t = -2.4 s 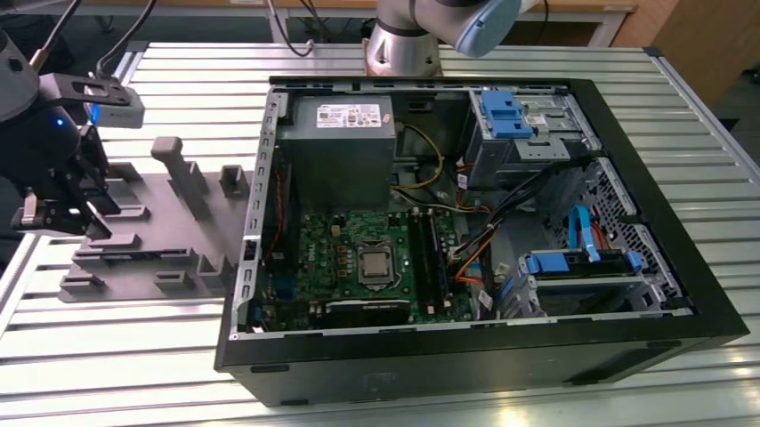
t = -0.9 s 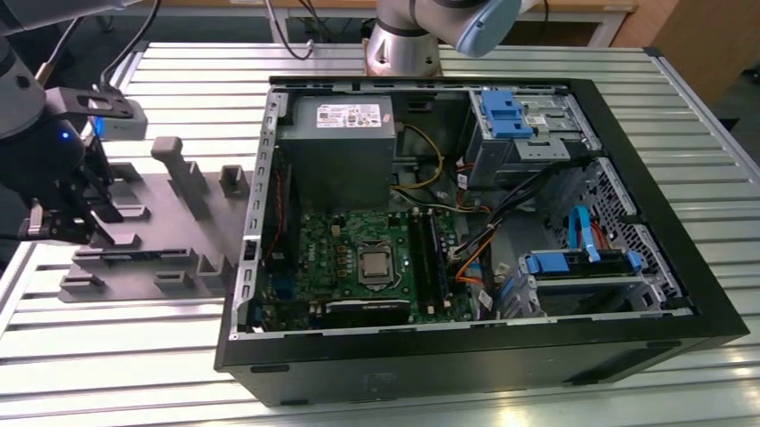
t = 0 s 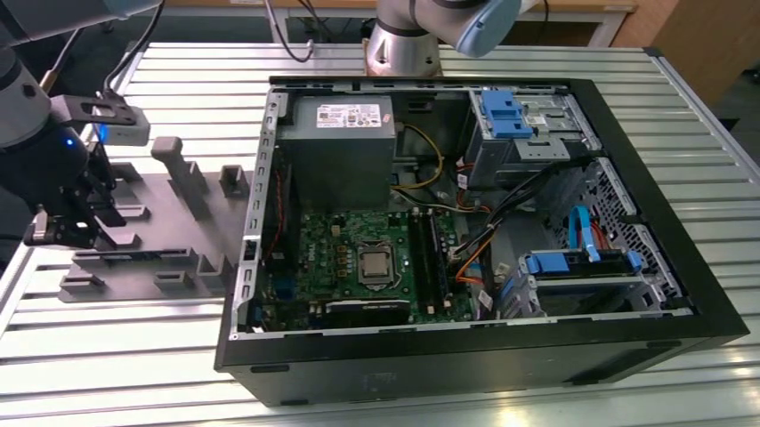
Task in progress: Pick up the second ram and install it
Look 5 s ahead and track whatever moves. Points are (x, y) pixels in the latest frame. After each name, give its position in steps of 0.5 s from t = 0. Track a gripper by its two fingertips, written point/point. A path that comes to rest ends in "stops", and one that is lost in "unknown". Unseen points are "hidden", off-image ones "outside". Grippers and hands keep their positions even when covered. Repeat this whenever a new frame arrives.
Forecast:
gripper: (118, 229)/(110, 251) (119, 231)/(112, 253) (121, 234)/(113, 256) (122, 237)/(114, 259) (123, 239)/(116, 261) (124, 240)/(116, 262) (124, 241)/(116, 262) (125, 241)/(117, 263) (127, 243)/(119, 265) stops

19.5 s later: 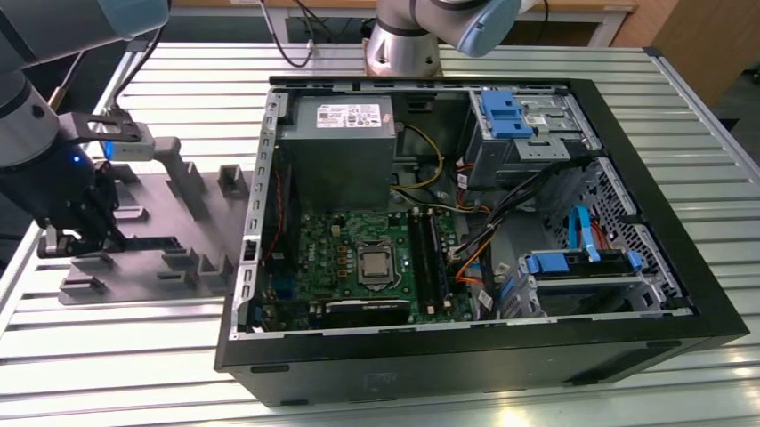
RAM stick: (121, 244) (120, 244) (119, 243) (118, 241) (117, 239) (116, 238) (114, 236) (113, 235) stops
gripper: (120, 248)/(118, 251) (119, 247)/(118, 250) (118, 247)/(117, 249) (117, 246)/(116, 249) (116, 244)/(115, 247) (114, 243)/(113, 245) (112, 240)/(111, 243) (110, 238)/(109, 241) stops

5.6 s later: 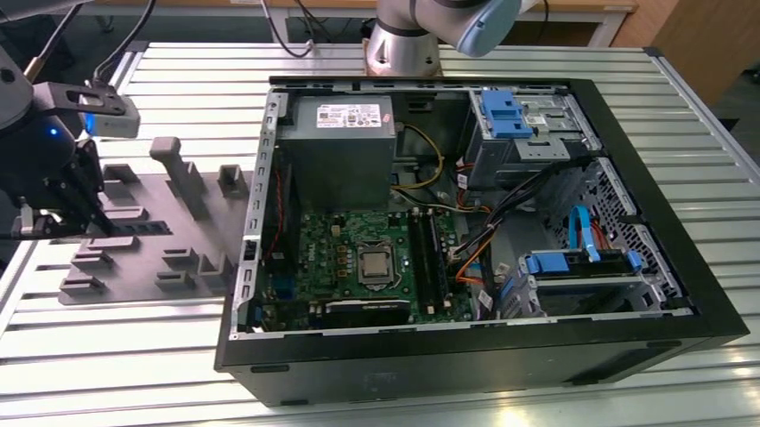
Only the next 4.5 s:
RAM stick: (108, 229) (107, 228) (106, 227) (105, 225) (104, 224) (103, 223) (102, 221) stops
gripper: (106, 234)/(105, 237) (105, 233)/(104, 236) (104, 232)/(103, 235) (103, 230)/(102, 233) (102, 229)/(101, 232) (101, 228)/(99, 231) (99, 227)/(98, 230) stops

